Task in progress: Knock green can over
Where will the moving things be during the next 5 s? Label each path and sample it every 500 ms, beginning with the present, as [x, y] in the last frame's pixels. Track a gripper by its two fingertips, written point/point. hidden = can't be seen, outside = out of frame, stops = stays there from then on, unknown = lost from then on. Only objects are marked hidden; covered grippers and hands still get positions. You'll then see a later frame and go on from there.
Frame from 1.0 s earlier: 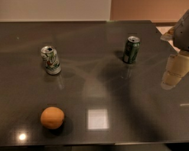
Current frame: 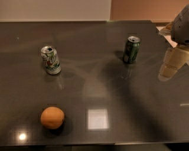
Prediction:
robot gripper: [162, 79]/[160, 33] [156, 71]/[156, 29] [149, 64]/[152, 25] [145, 60]/[150, 24] [141, 55]/[149, 25] [137, 54]/[145, 28] [133, 55]/[141, 31] [131, 54]/[140, 33] [130, 51]/[136, 39] [132, 50]/[136, 38] [133, 49]/[136, 37]

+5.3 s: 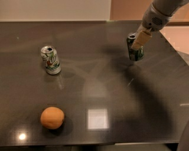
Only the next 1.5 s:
green can: [135, 47] [137, 50] [137, 56] [136, 60]
robot gripper: [134, 48]/[136, 37] [136, 51]/[138, 39] [136, 57]/[137, 43] [135, 61]/[136, 47]

